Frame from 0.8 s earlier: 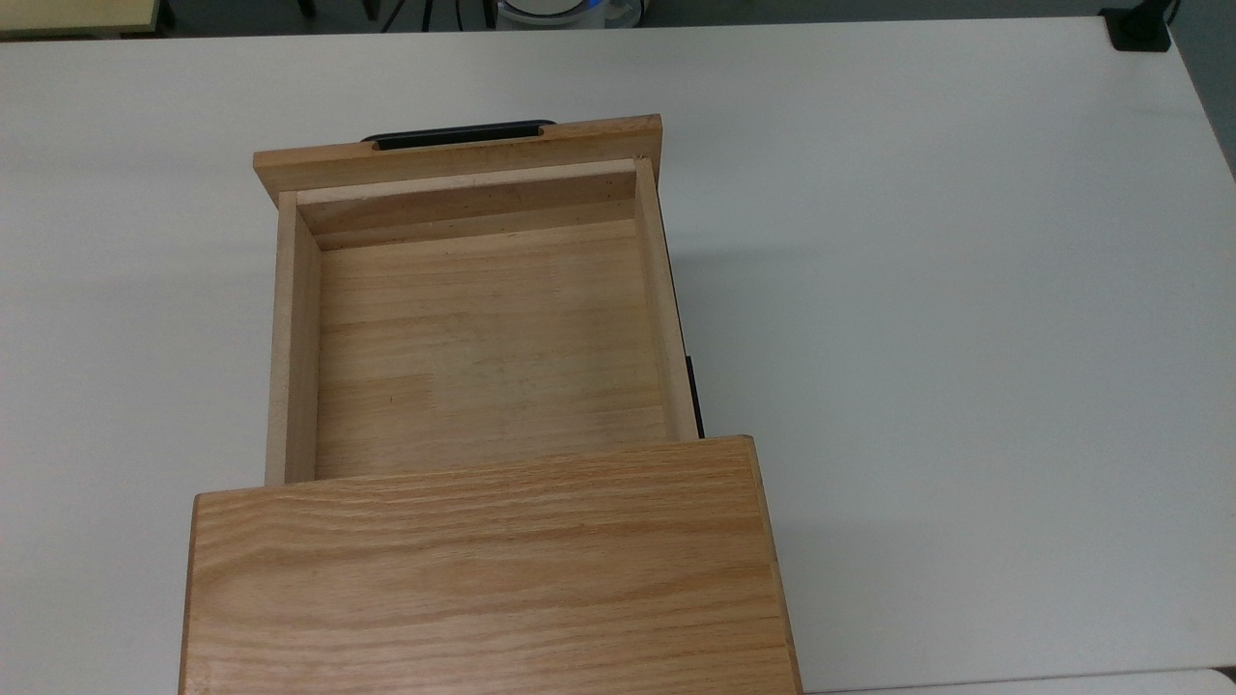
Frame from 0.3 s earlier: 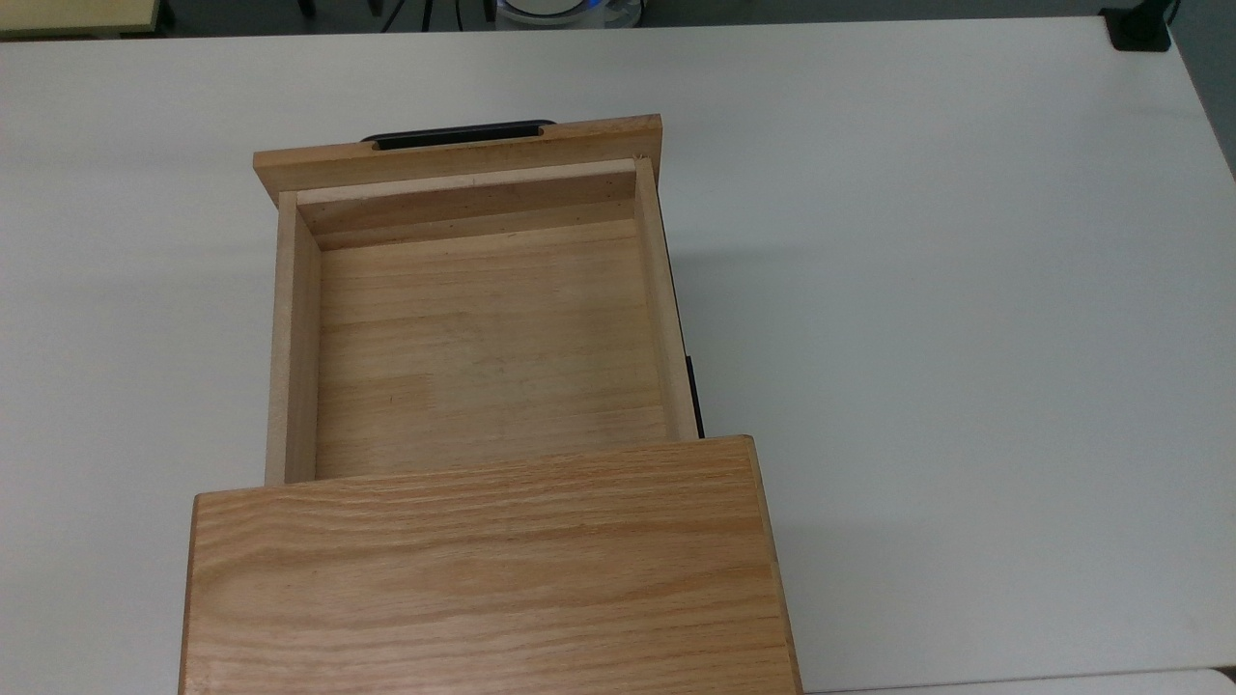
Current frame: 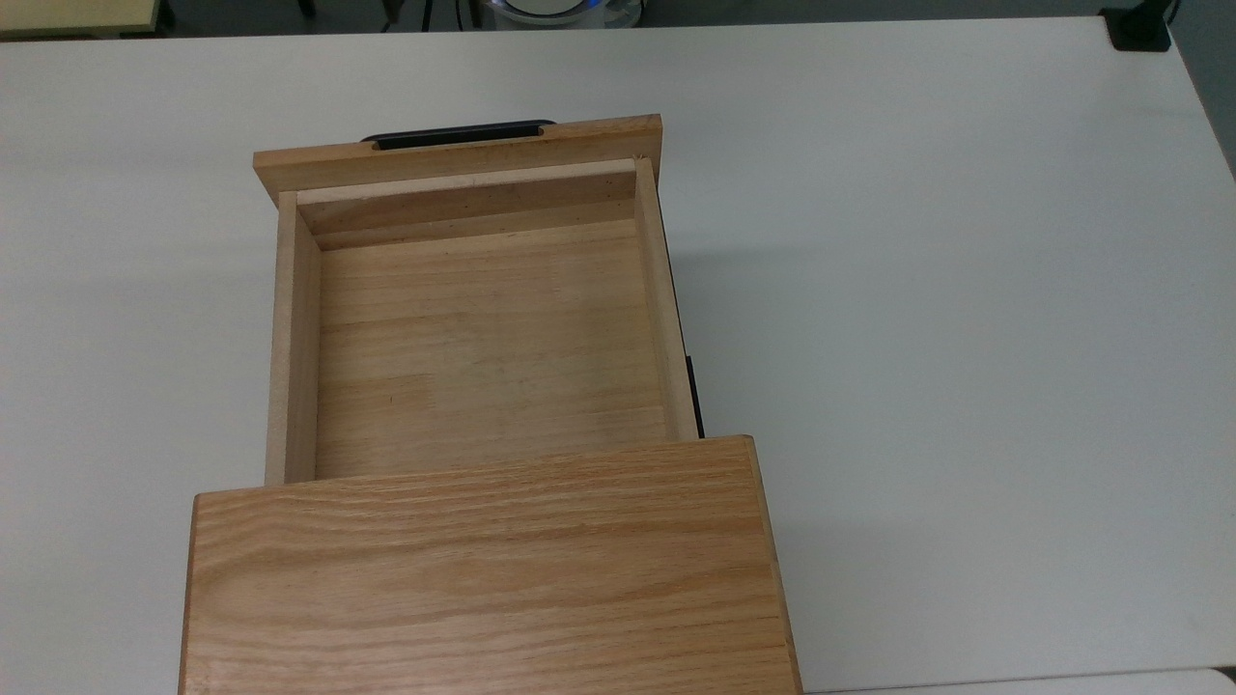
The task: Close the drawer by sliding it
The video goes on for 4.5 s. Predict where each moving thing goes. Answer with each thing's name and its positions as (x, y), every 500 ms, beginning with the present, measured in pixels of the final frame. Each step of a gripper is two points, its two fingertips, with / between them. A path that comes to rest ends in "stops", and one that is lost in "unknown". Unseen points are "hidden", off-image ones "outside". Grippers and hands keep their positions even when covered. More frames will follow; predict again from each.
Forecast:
wooden drawer with black handle: (479, 319) (479, 319) (480, 325) (483, 378) (489, 491) (496, 617) (500, 685) stops
gripper: (397, 15)/(478, 19) (441, 42)/(457, 42) (465, 117)/(478, 117) (488, 185)/(490, 185) (499, 274)/(501, 274) (523, 365)/(526, 365) (528, 424)/(531, 425) (513, 409)/(525, 410) (452, 136)/(531, 146) (398, 40)/(506, 42)

